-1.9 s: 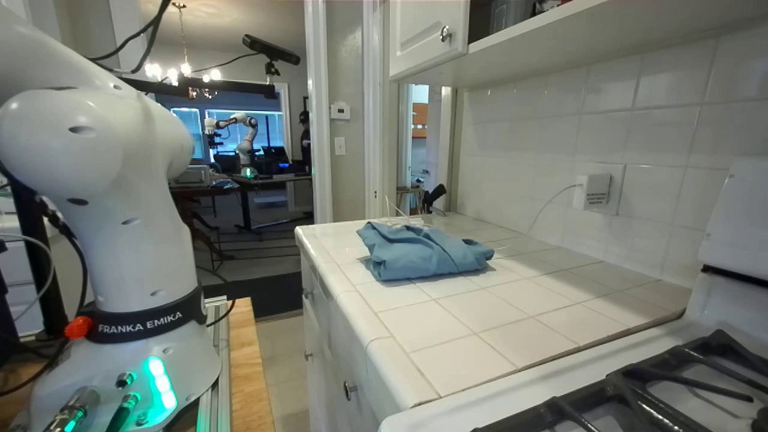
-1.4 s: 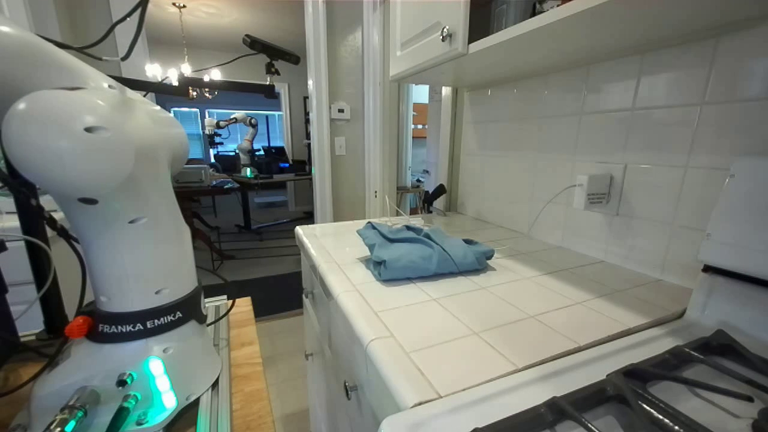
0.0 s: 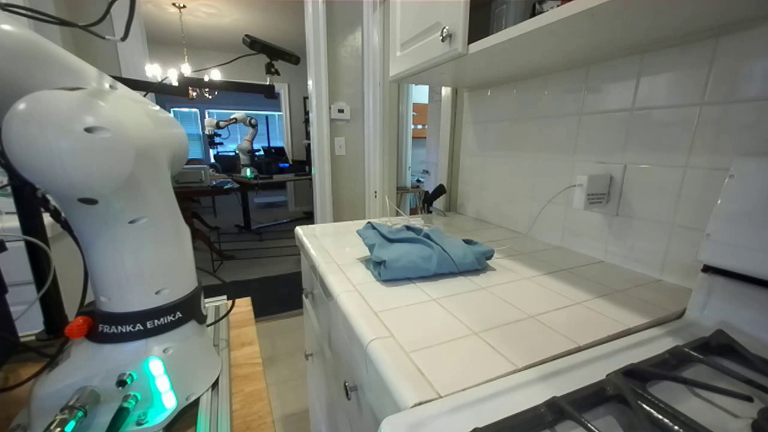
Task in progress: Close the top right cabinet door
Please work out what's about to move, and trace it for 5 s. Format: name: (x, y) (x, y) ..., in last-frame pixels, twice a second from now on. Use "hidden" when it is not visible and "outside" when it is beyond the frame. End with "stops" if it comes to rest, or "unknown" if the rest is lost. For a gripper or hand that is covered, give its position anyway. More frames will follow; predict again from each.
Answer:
white cabinet door: hidden hidden hidden hidden hidden hidden hidden (414, 4) (441, 8) (458, 10) (474, 12)

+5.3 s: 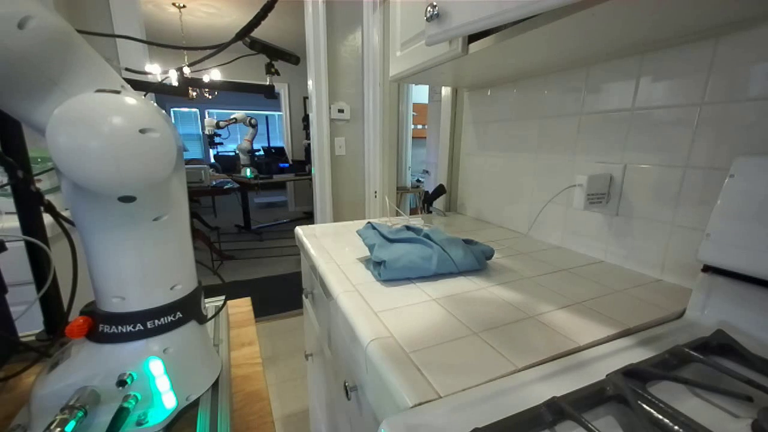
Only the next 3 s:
white cabinet door: (482, 13) (509, 14) (515, 14) stops

